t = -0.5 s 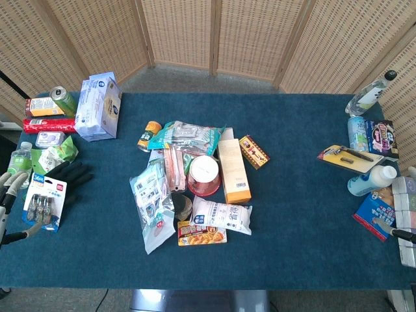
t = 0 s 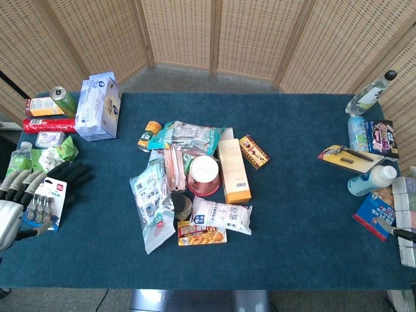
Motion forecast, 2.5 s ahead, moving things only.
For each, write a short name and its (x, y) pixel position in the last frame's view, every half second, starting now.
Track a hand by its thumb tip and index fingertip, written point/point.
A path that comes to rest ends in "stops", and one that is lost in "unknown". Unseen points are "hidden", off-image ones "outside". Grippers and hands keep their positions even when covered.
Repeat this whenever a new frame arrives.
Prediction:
clear plastic bag with blue and white label: (153, 203) (153, 203) (153, 203) (151, 207) (142, 211) (127, 192)
small jar with black lid: (179, 205) (179, 205) (179, 205) (177, 205) (170, 205) (172, 204)
left robot hand: (51, 222)/(46, 174) (99, 207)/(129, 176) (156, 207)/(177, 187) (160, 208)/(175, 190) (143, 206)/(150, 194) (121, 194)/(128, 181)
right robot hand: (377, 220)/(411, 168) (381, 218)/(415, 168) (389, 217)/(415, 169) (389, 217)/(415, 169) (383, 219)/(415, 170) (379, 220)/(415, 171)

